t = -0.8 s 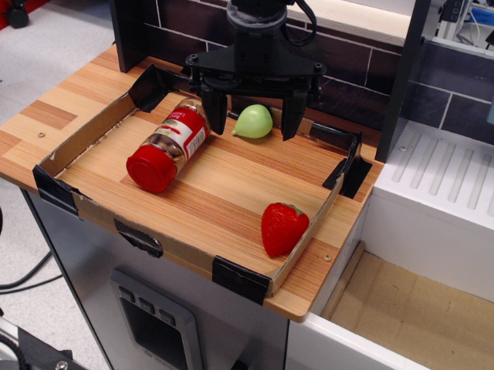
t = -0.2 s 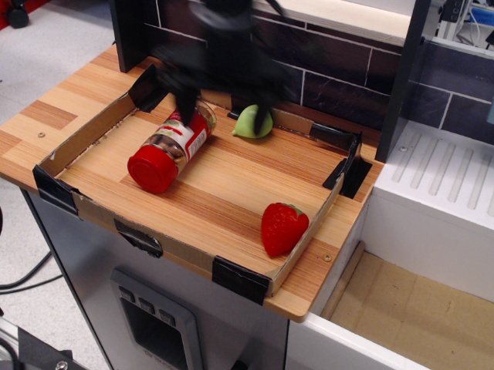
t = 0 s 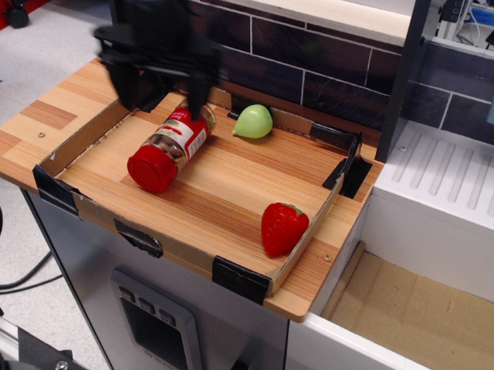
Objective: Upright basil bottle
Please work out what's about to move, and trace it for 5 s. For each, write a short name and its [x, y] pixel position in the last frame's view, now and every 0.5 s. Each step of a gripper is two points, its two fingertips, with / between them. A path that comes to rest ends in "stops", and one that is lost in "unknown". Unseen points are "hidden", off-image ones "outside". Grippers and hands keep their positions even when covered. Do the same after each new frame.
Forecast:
basil bottle with red cap: [173, 145] [172, 144] [173, 145] [178, 144] [180, 144] [179, 143] [170, 141] [154, 135] [140, 124] [145, 126] [148, 132]
black robot gripper: [129, 108]/[196, 116] [113, 135]/[174, 148] [122, 167]/[179, 181] [133, 180]/[188, 195] [138, 189]/[195, 199] [137, 188]/[195, 189] [131, 176]/[190, 174] [117, 152]/[179, 151] [100, 107]/[166, 105] [103, 88]/[170, 87] [107, 82]/[176, 82]

